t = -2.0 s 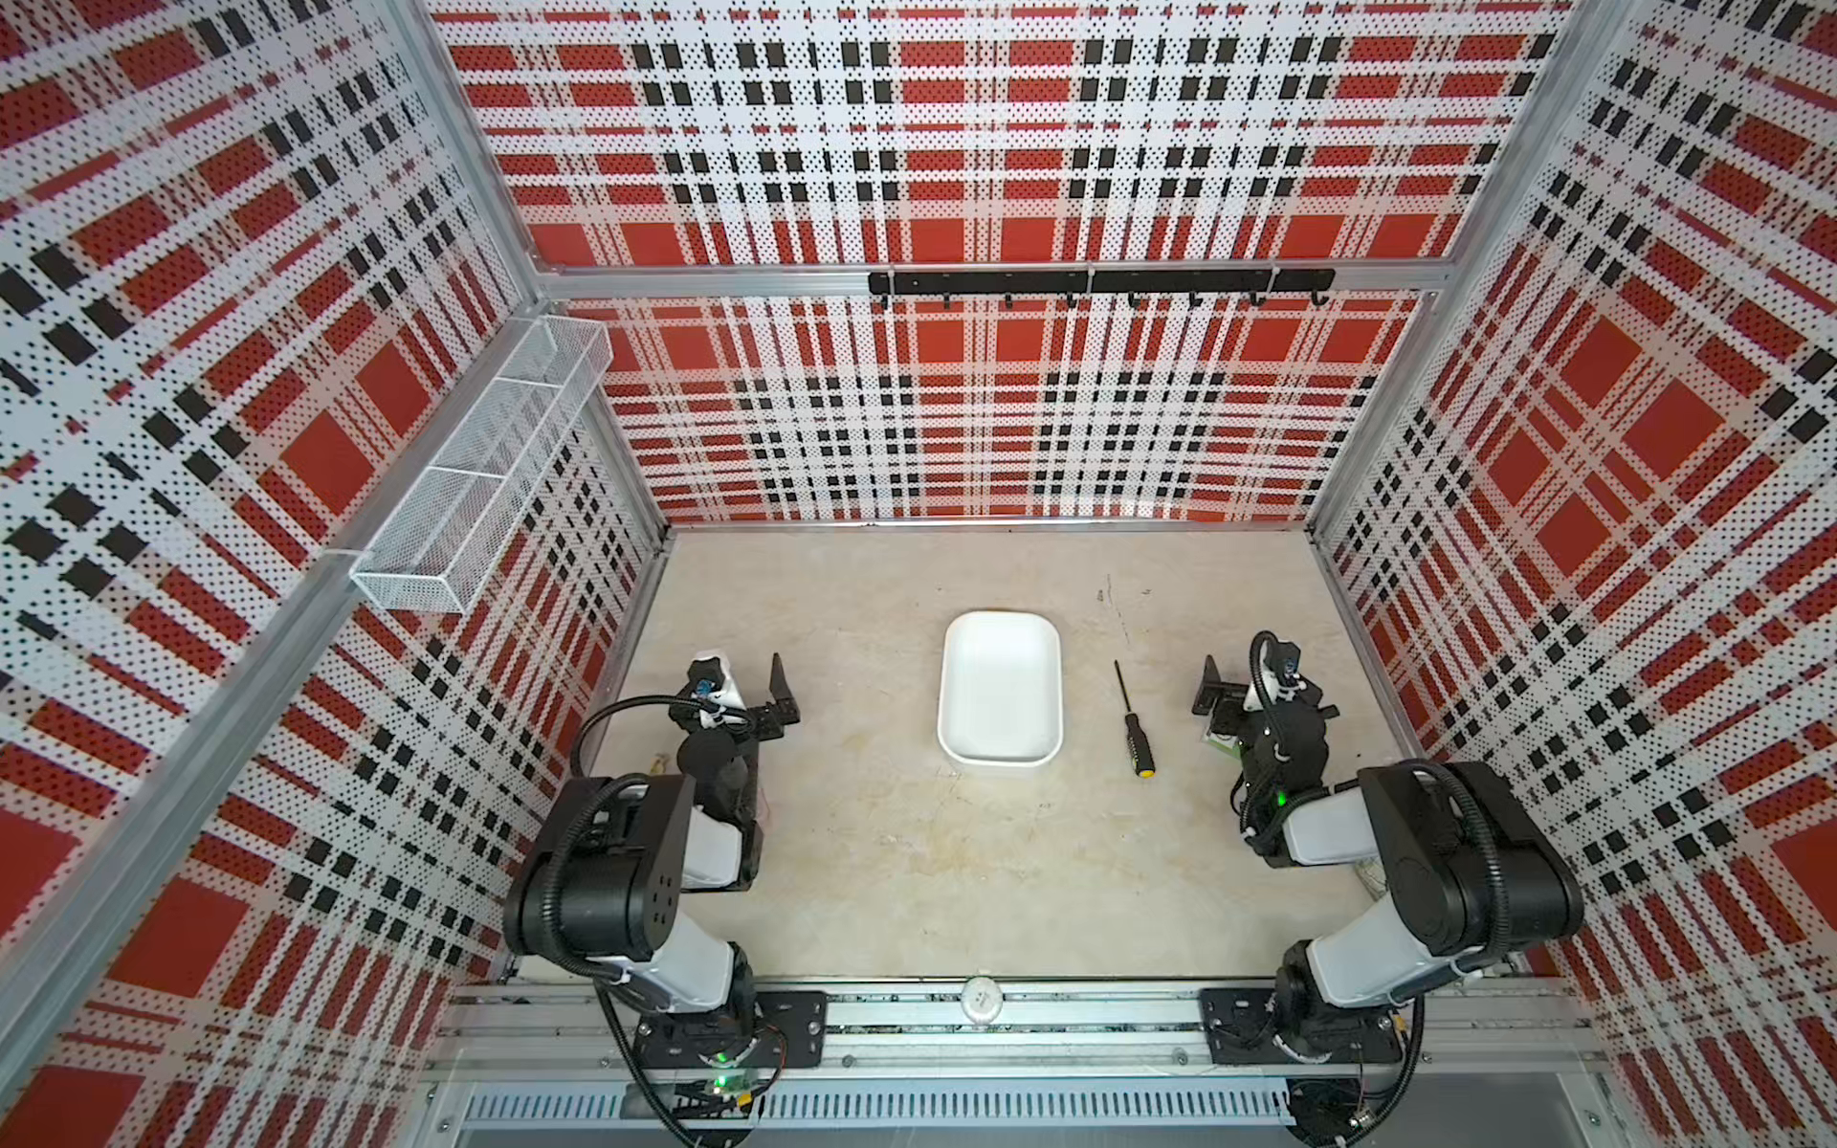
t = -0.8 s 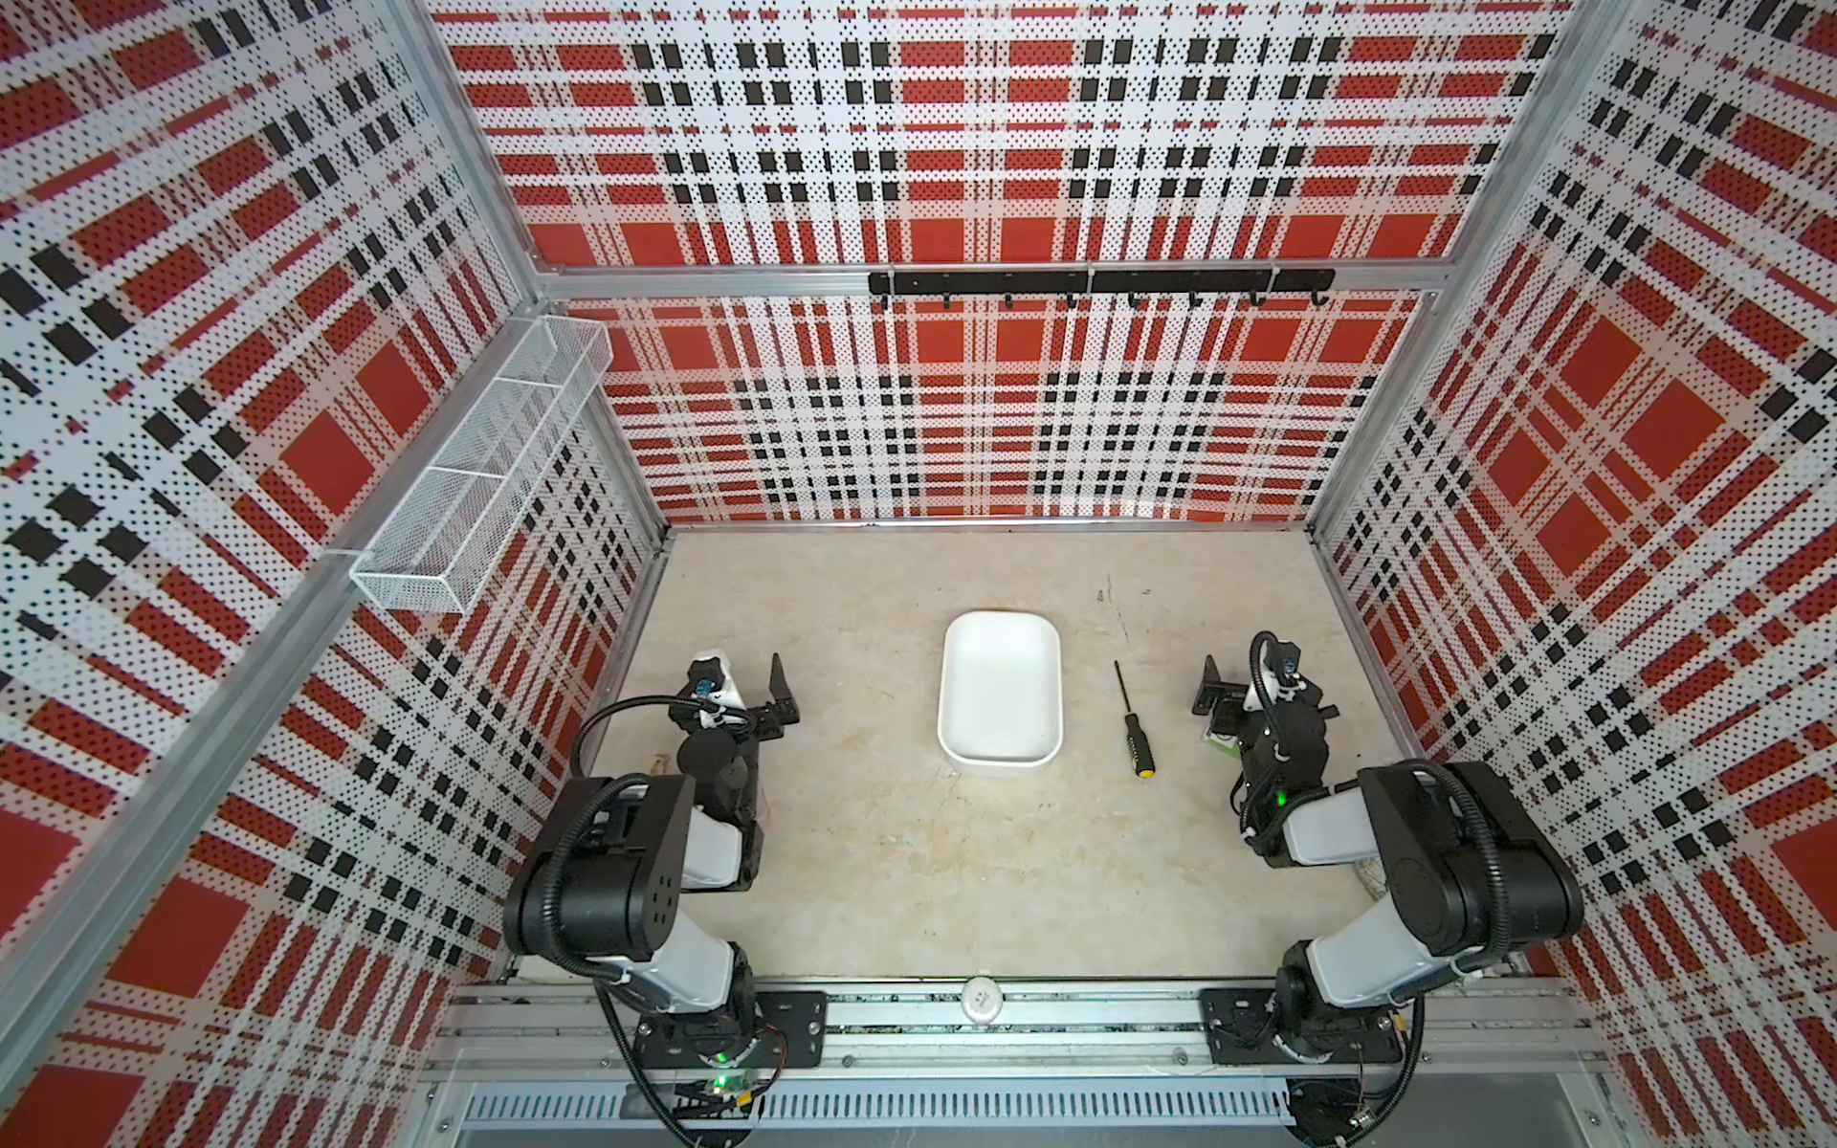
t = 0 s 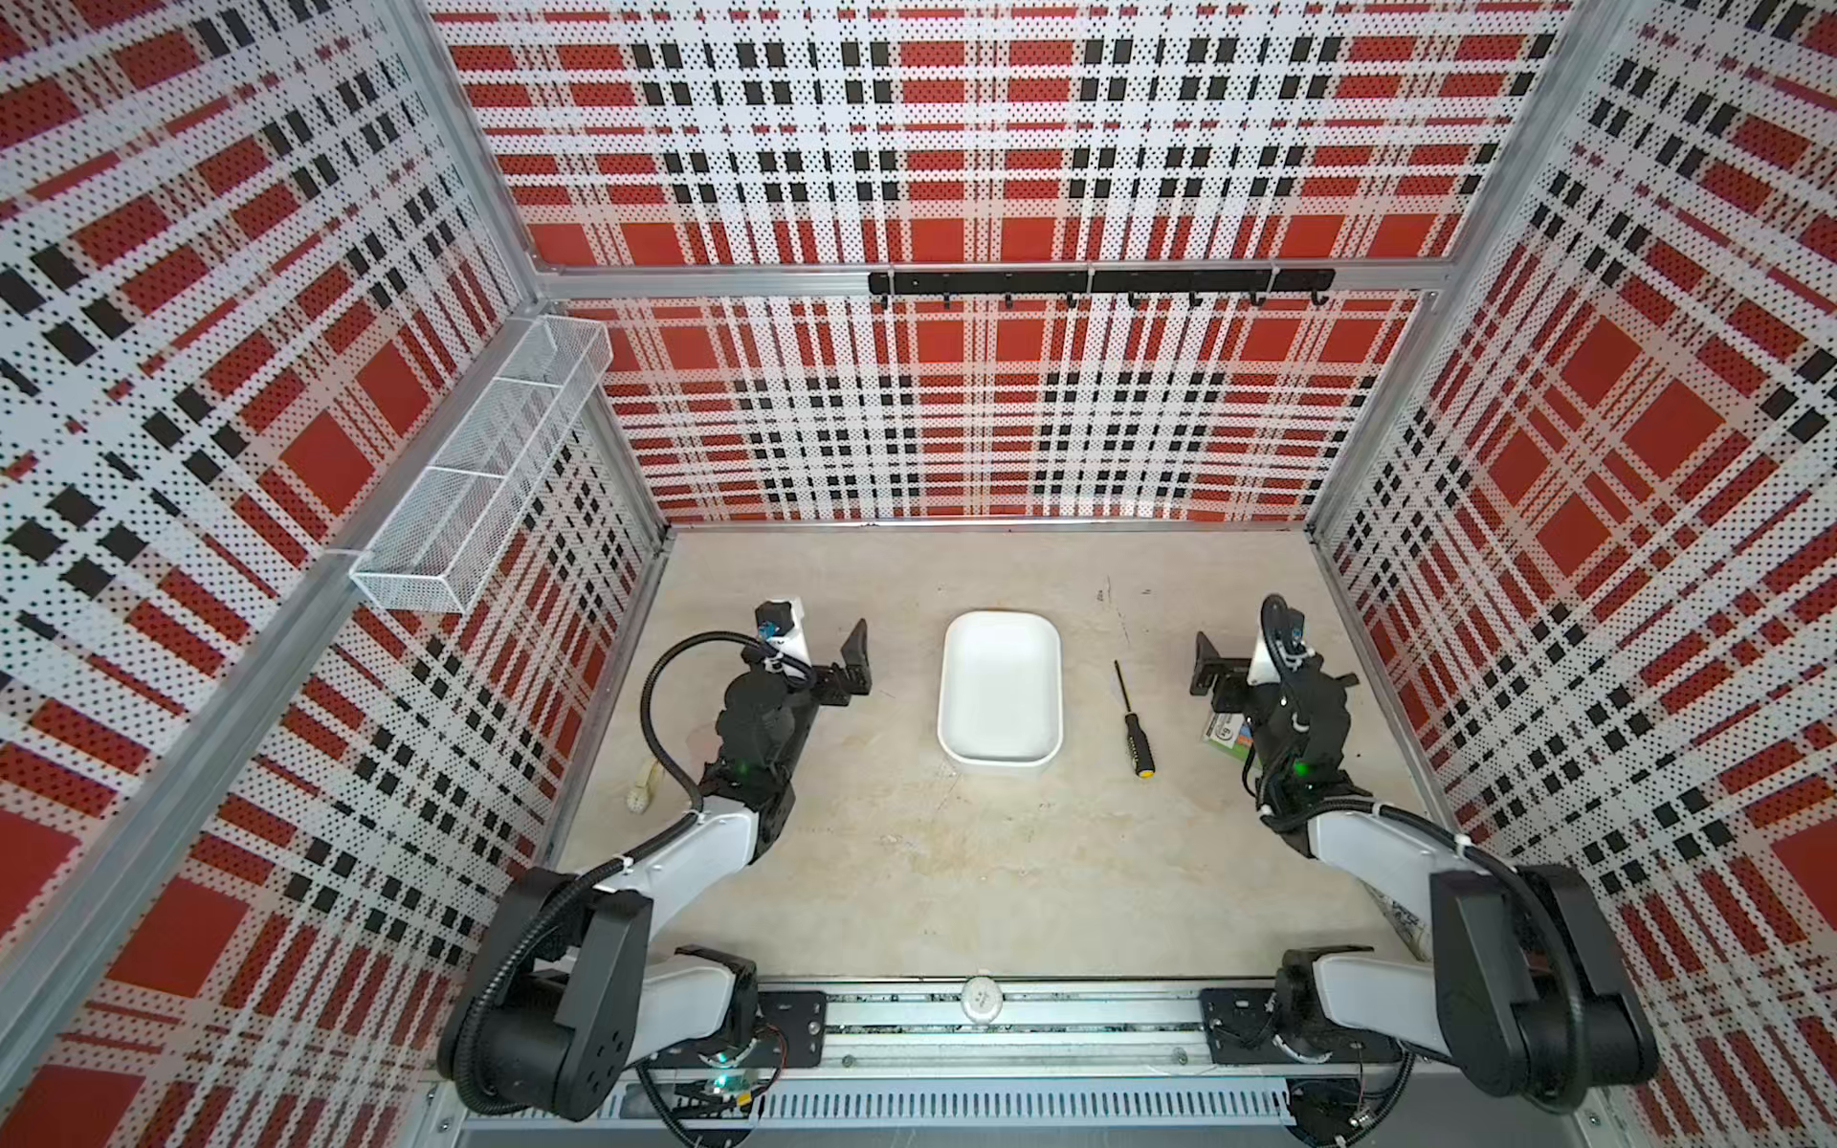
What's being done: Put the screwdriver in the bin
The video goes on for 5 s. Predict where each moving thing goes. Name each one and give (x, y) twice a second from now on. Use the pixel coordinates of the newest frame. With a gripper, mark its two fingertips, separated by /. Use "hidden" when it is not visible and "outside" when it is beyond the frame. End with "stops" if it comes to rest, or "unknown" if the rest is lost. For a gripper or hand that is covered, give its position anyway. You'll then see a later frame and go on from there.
black and yellow screwdriver: (1134, 720) (1134, 720) (1134, 720) (1134, 720) (1134, 720) (1111, 640) (1022, 631) (1012, 667) (1010, 685) (1010, 696) (1010, 700)
robot's left gripper: (796, 621)/(865, 624) (845, 659)/(905, 660) (871, 671)/(925, 670) (883, 687)/(935, 687) (886, 687)/(938, 689) (887, 687)/(939, 689) (873, 677)/(925, 677) stops
robot's right gripper: (1198, 637)/(1272, 637) (1115, 711)/(1173, 712) (1111, 741)/(1161, 745) (1114, 737)/(1150, 740) (1126, 740)/(1143, 741) (1107, 662)/(1125, 664) (1020, 650)/(1039, 652) (1008, 687)/(1026, 690) (1006, 705)/(1025, 707) (1004, 716)/(1022, 718) (998, 718)/(1020, 721)

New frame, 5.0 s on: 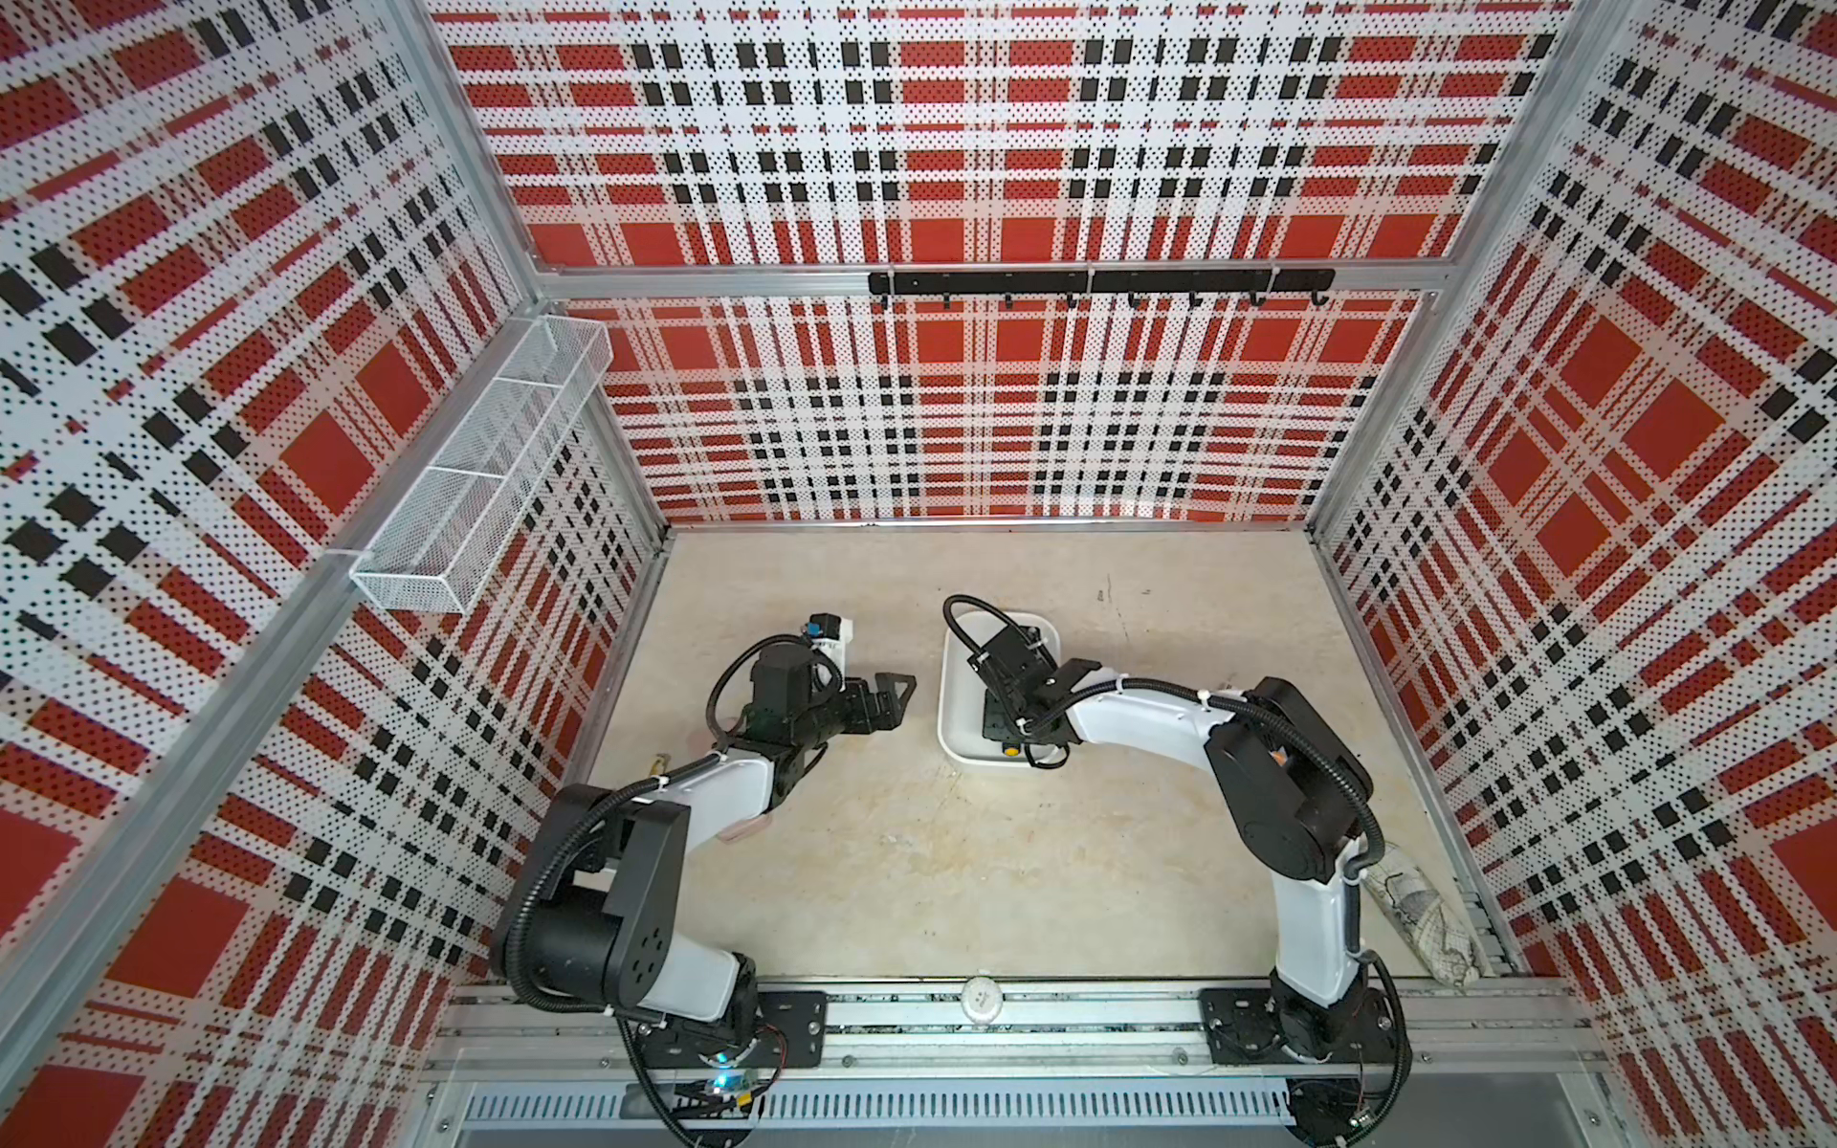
robot's left gripper: (861, 683)/(913, 682) (858, 685)/(911, 684) (852, 693)/(907, 691) (851, 691)/(907, 690) (850, 687)/(907, 685) (845, 665)/(904, 664) (792, 643)/(859, 638) (739, 648)/(810, 643) (702, 675)/(774, 666) stops
robot's right gripper: (999, 718)/(1020, 721) (994, 717)/(1023, 720) (992, 693)/(1022, 688) (1063, 704)/(1091, 695) (1135, 688)/(1168, 683) (1145, 682)/(1189, 678) (1177, 674)/(1228, 667) (1211, 653)/(1263, 652) (1221, 652)/(1270, 654) (1230, 655)/(1278, 659) (1237, 668)/(1288, 673)

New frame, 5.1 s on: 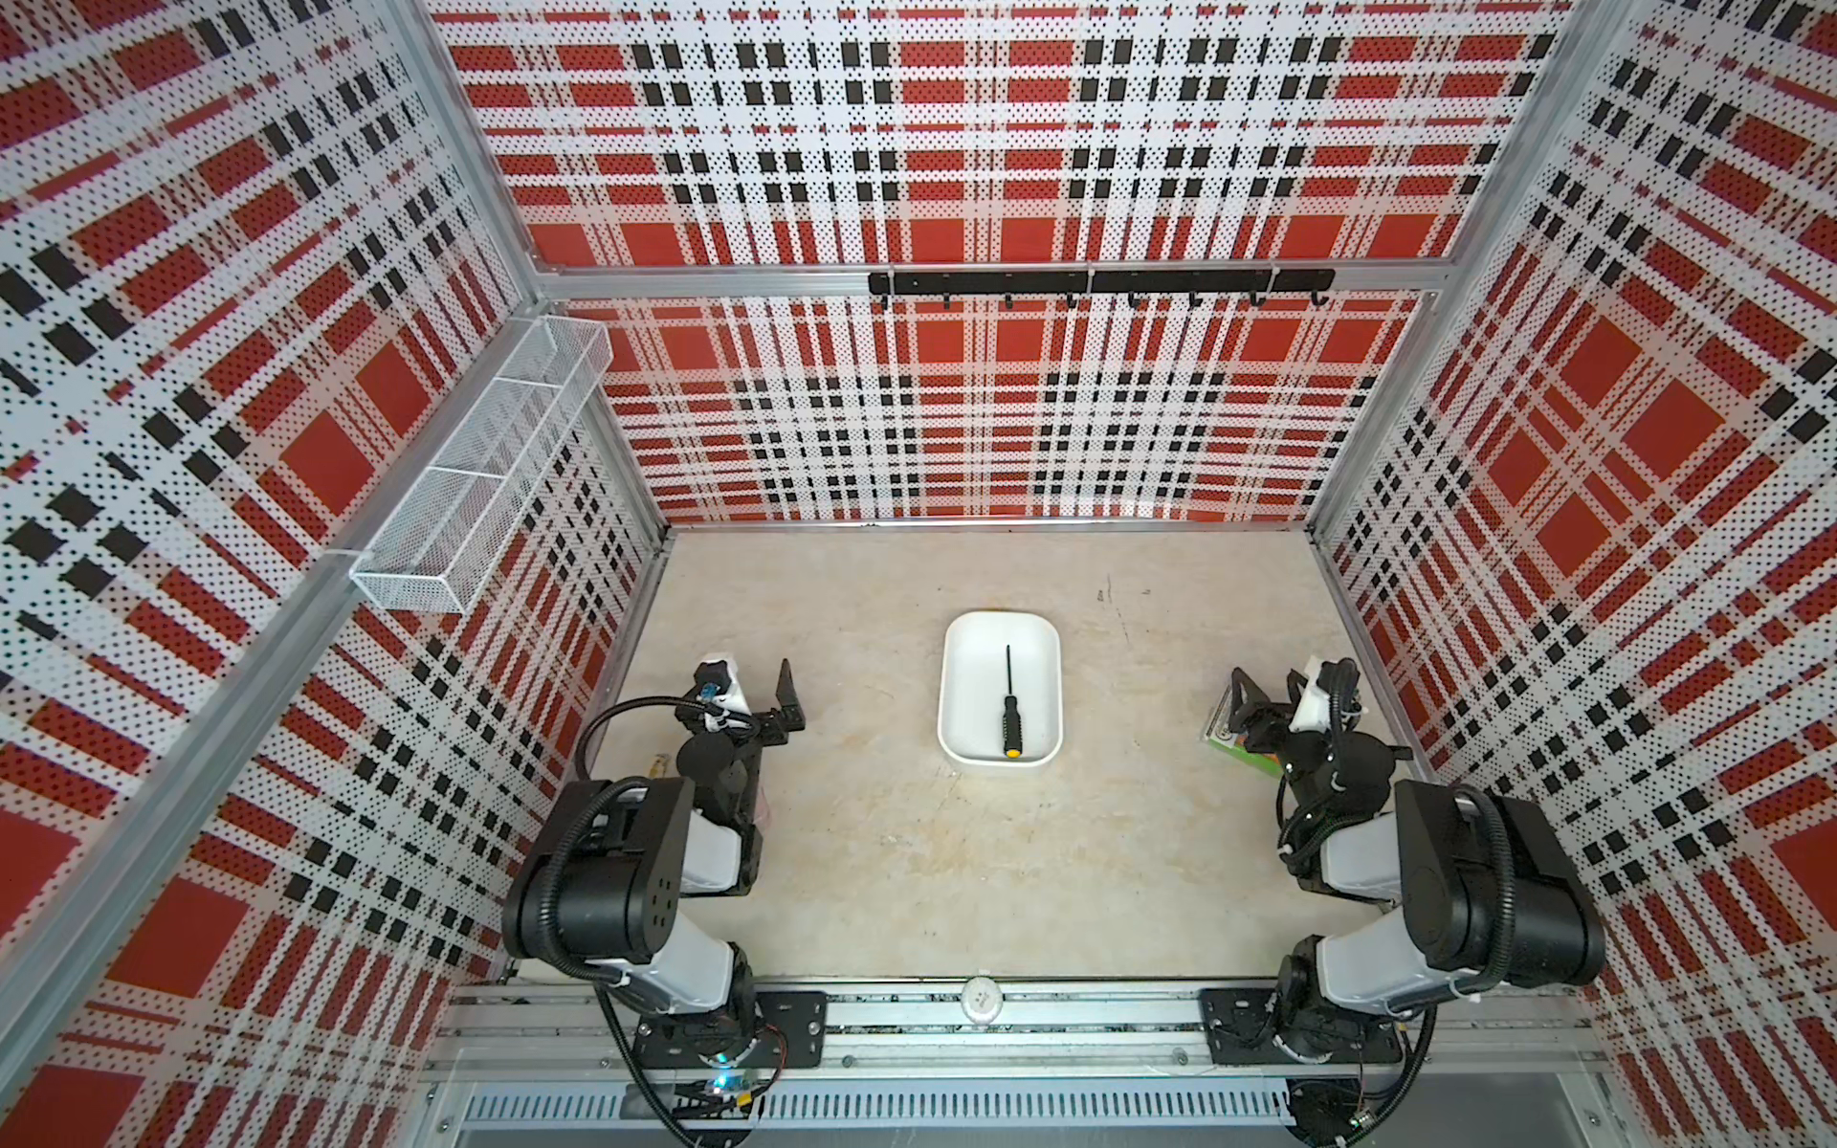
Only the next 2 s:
robot's right gripper: (1236, 672)/(1287, 675) (1203, 675)/(1257, 671) stops

